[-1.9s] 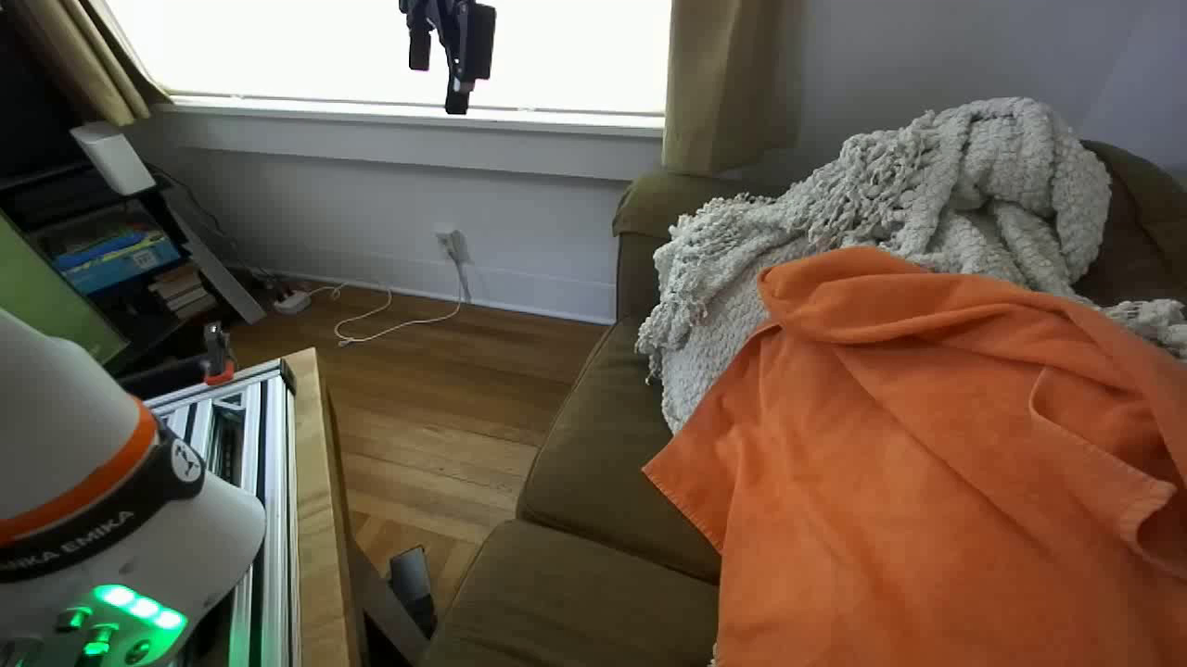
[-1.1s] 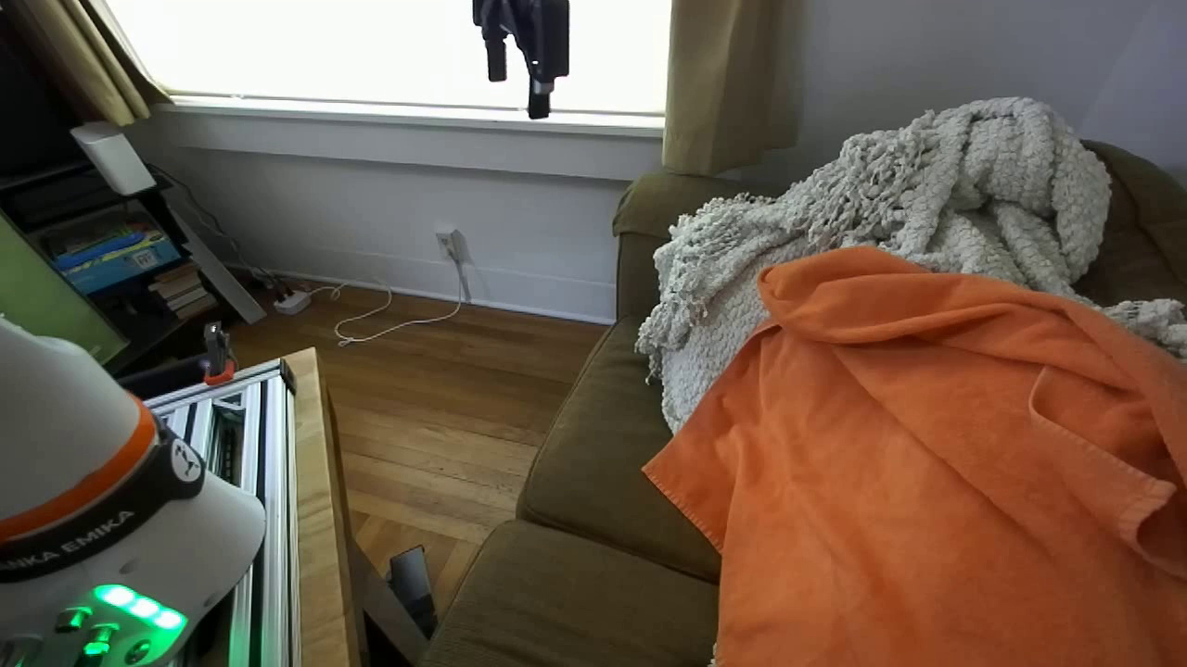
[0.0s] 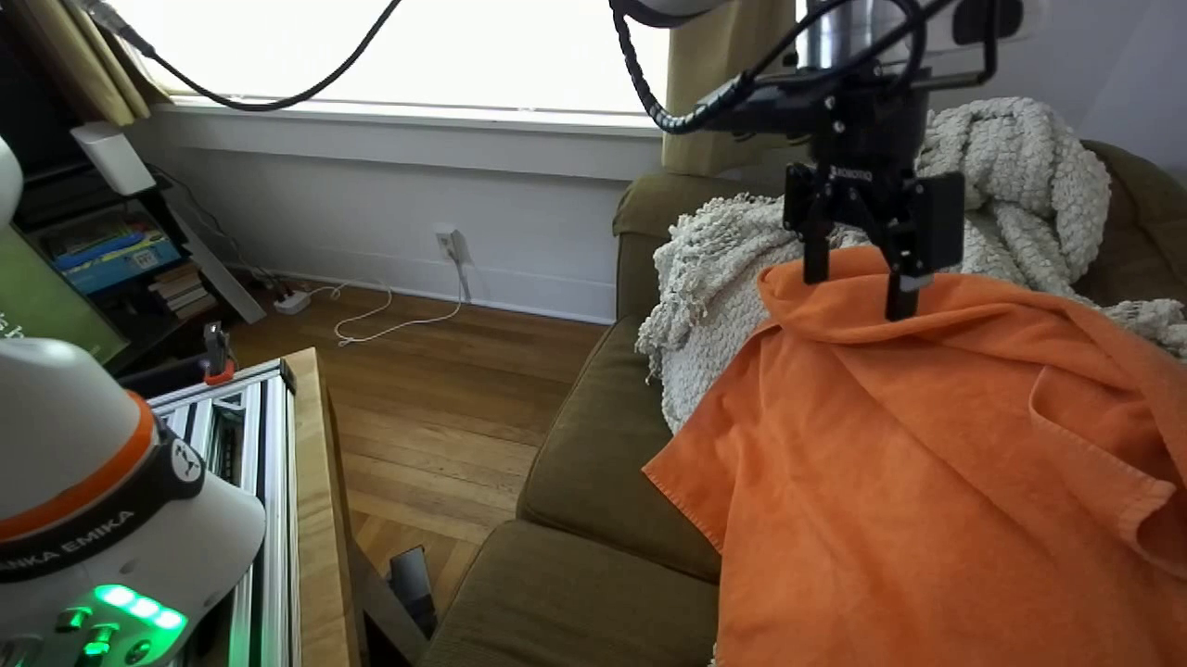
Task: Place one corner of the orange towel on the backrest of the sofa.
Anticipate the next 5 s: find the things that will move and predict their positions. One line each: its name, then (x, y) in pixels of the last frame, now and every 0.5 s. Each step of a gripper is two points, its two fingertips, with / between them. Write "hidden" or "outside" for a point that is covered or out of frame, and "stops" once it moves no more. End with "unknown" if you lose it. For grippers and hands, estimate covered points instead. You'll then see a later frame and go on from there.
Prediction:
gripper: (899, 314)/(819, 282) (990, 422)/(915, 357) (996, 416)/(921, 353) (1061, 449)/(991, 377) (1099, 498)/(1044, 422) (1121, 512)/(1076, 435) (1102, 511)/(1077, 439) (1091, 512)/(1085, 448) (1093, 491)/(1091, 465) (1118, 465)/(1118, 463) outside

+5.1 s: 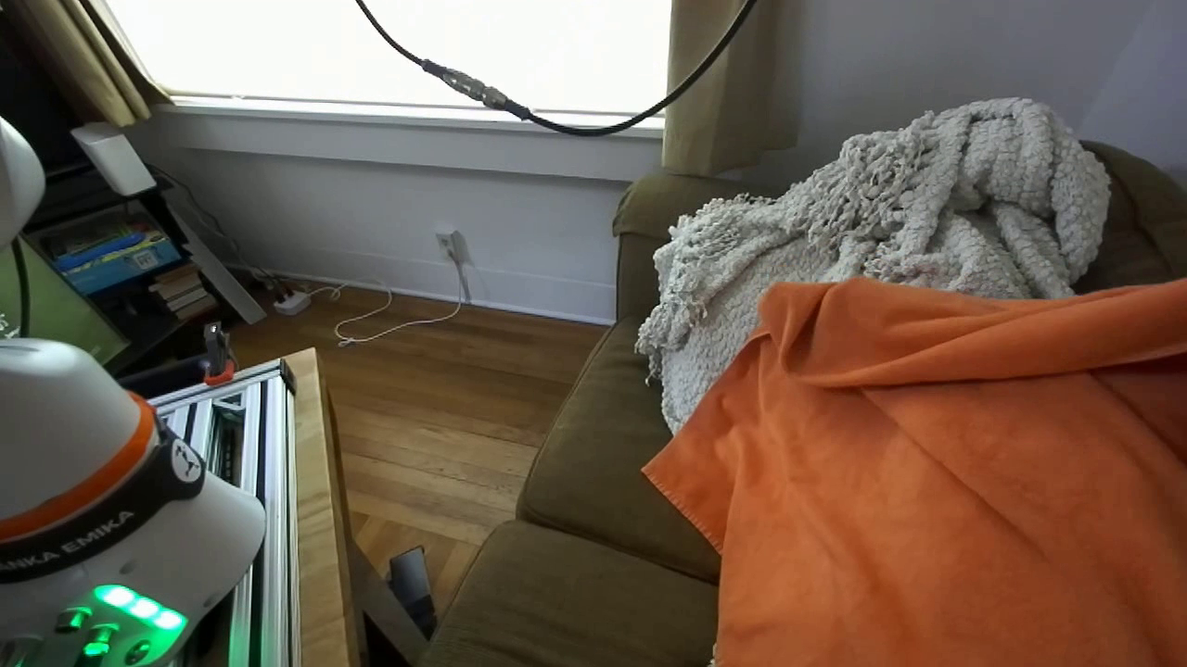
orange towel: (953, 474) (957, 471) (960, 467) (963, 460) (963, 443) (964, 426) (964, 413) (964, 411) (961, 421) (955, 428) (951, 431)

